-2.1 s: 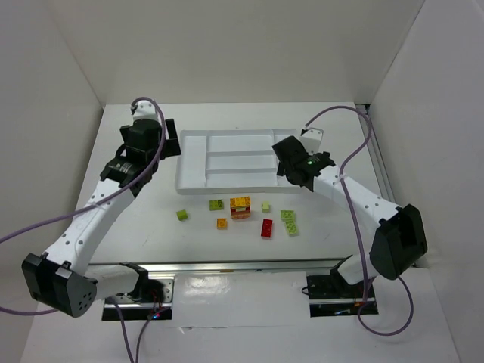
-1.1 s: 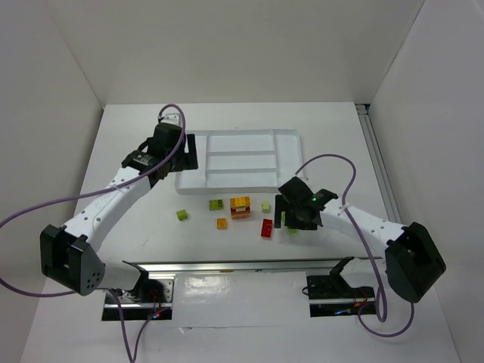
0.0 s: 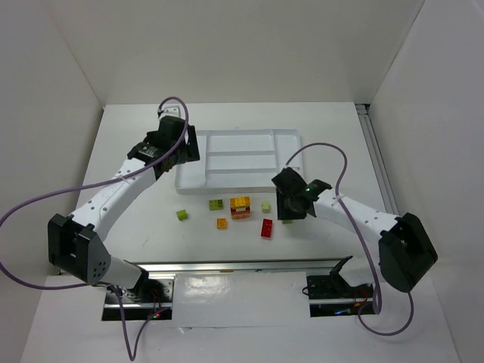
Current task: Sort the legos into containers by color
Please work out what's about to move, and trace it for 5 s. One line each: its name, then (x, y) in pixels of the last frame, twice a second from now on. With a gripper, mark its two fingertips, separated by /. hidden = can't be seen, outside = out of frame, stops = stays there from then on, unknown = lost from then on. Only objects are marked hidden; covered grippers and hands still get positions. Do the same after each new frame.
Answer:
light green oblong brick: (287, 217) hidden hidden hidden (290, 165) hidden (290, 165) hidden (290, 165) stops
light green brick: hidden (287, 215) (287, 215) (287, 215) (287, 215) hidden (287, 154) hidden (290, 141) hidden hidden
robot's left gripper: (168, 155)/(193, 152) (169, 159)/(195, 155) (169, 162)/(195, 158) (173, 162)/(198, 159) (177, 164)/(202, 162) (178, 164)/(203, 162) (178, 165)/(203, 163) (172, 164)/(198, 163) stops
robot's right gripper: (281, 217)/(290, 217) (283, 162)/(292, 163) (279, 155)/(297, 158) (276, 203)/(300, 205) (280, 216)/(295, 216) (282, 183)/(296, 185) (278, 148)/(299, 151) (265, 188)/(286, 188) (261, 210)/(271, 209) (275, 183)/(282, 183) (278, 153)/(300, 156)

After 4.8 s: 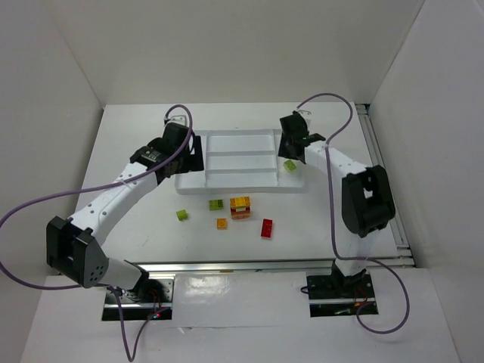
red oblong brick: (266, 228) (266, 228) (266, 228) hidden hidden hidden hidden (253, 141) stops
small olive green brick: (181, 215) (181, 215) (181, 215) (181, 215) (181, 215) (181, 215) (181, 215) (181, 215) (183, 215) hidden (191, 157)
robot's left gripper: (172, 166)/(198, 163) (170, 166)/(196, 164) (168, 162)/(195, 159) (169, 162)/(195, 159) (169, 166)/(195, 163) (163, 193)/(188, 188) (162, 215)/(185, 208) (171, 219)/(189, 214) (177, 215)/(186, 212) (185, 155)/(193, 151) (180, 155)/(200, 148)
robot's right gripper: (284, 153)/(295, 155) (275, 166)/(294, 168) (256, 227)/(279, 225) (265, 227)/(274, 227) (261, 157)/(270, 157) (250, 138)/(259, 138) (251, 137)/(270, 137) (264, 122)/(286, 124) (267, 129)/(288, 130) (285, 141)/(307, 144) (291, 151)/(313, 155)

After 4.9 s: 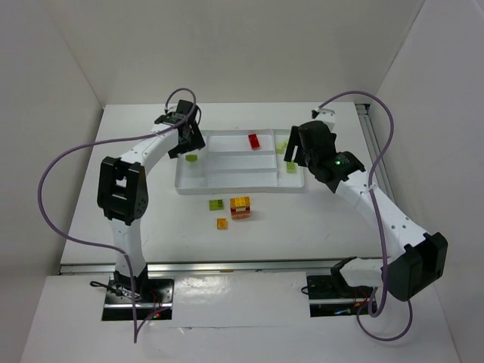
olive green brick: (216, 204) (216, 204) (216, 204) hidden hidden hidden (204, 206) stops
robot's left gripper: (178, 156)/(198, 149) (194, 183)/(214, 180) (200, 208)/(221, 207) (198, 206)/(218, 204) (193, 207)/(212, 204) (200, 212)/(222, 210) (190, 204)/(214, 204) (192, 204)/(215, 204) (199, 206)/(219, 207) (197, 208)/(220, 210) (200, 203)/(215, 204)
robot's right gripper: (291, 151)/(313, 155) (291, 154)/(314, 158) (290, 155)/(313, 159) (290, 155)/(312, 159) (289, 157)/(311, 161) (288, 158)/(310, 162) (286, 160)/(308, 163) (286, 160)/(308, 163) stops

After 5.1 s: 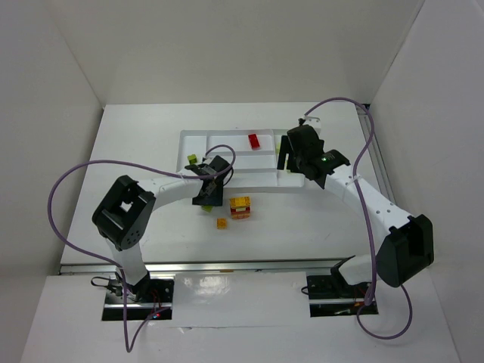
olive green brick: (207, 206) (209, 203) (200, 182) (194, 175) hidden (194, 175) stops
small orange brick: (222, 223) (222, 223) (222, 223) (222, 223) (222, 223) (222, 223) (216, 222) hidden hidden (230, 156) (240, 159)
robot's left gripper: (201, 204)/(215, 204) (204, 203)/(213, 204) (193, 164)/(202, 163) (185, 162)/(209, 160) (197, 210)/(219, 213) (210, 222)/(229, 224) (211, 222)/(223, 222) (198, 213)/(207, 213) (213, 156)/(223, 154) (225, 158)/(234, 157) (217, 161)/(238, 159)
robot's right gripper: (283, 162)/(305, 164) (282, 163)/(304, 165) (282, 163)/(304, 165) (264, 171)/(286, 170) (253, 181)/(277, 178) (259, 176)/(283, 175) (258, 178)/(282, 176) (257, 179)/(281, 178) (264, 172)/(288, 173) (272, 169)/(297, 173) (259, 180)/(283, 178)

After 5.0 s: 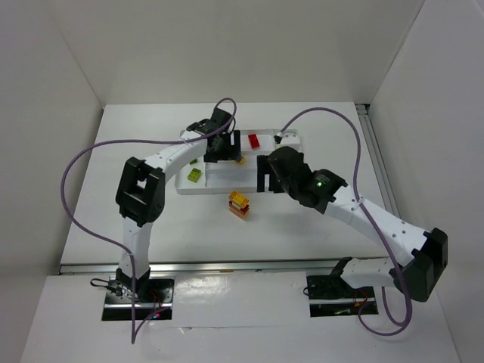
yellow brick with black stripes: (239, 199) (239, 199) hidden hidden hidden (276, 142) (273, 147) (271, 149) (268, 153) (264, 157) (263, 156)
orange patterned rounded brick: (239, 212) (239, 212) (239, 212) (239, 212) (241, 196) (253, 150) (245, 158) (242, 161) (241, 167) (238, 173) (236, 176)
red, brown and light green brick stack: (239, 206) (239, 206) (239, 206) (239, 206) (243, 190) (264, 146) (258, 153) (256, 156) (254, 160) (251, 165) (251, 166)
robot's left gripper: (217, 161)/(238, 159) (175, 145)/(197, 138) (177, 154)/(198, 148) (176, 155)/(198, 148) (174, 153)/(193, 148) (216, 161)/(225, 163) (238, 163)/(242, 168) (244, 160)/(244, 167) (245, 160)/(243, 166) (242, 165)/(241, 170) (238, 166)/(238, 169)
robot's right gripper: (259, 180)/(283, 178) (235, 206)/(256, 193) (231, 201)/(245, 191) (234, 201)/(241, 195) (243, 179)/(252, 175) (274, 139)/(280, 139) (269, 144)/(273, 144) (267, 147)/(271, 146) (265, 151)/(268, 151) (259, 155)/(262, 154) (259, 154)/(263, 153)

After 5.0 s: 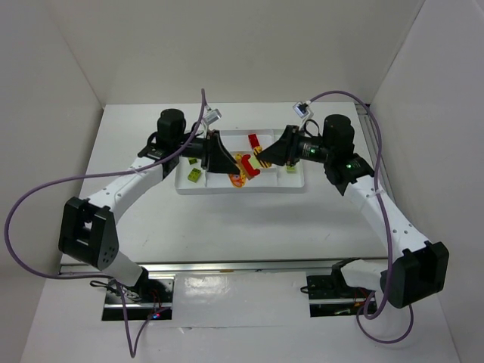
yellow brick with black stripes: (262, 157) (279, 148) (289, 152) (290, 152) (277, 157) (273, 158) (269, 158) (269, 157) (265, 157) (260, 158) (255, 161)
orange patterned rounded brick: (237, 177) (228, 158) (225, 157) (227, 161) (228, 161) hidden hidden hidden hidden (228, 161) (228, 161)
red, brown and light green brick stack: (250, 166) (267, 153) (279, 156) (280, 157) (265, 164) (261, 166) (257, 167) (248, 172) (229, 174) (207, 175) (207, 175)
robot's left gripper: (240, 167)/(239, 170) (228, 154)/(231, 155) (221, 154)/(228, 152) (218, 154)/(234, 150) (231, 152)/(240, 155) (248, 167)/(248, 173) (259, 170)/(257, 173) (258, 166)/(257, 167) (229, 163)/(232, 162) (207, 171)/(213, 170) (206, 171)/(212, 170)
robot's right gripper: (258, 155)/(262, 154) (274, 145)/(280, 146) (287, 148)/(295, 149) (288, 149)/(296, 151) (273, 155)/(279, 155) (268, 157)/(272, 156) (265, 157)/(269, 156) (262, 158)/(266, 157) (261, 144)/(269, 145) (255, 156)/(264, 157) (250, 153)/(268, 154)

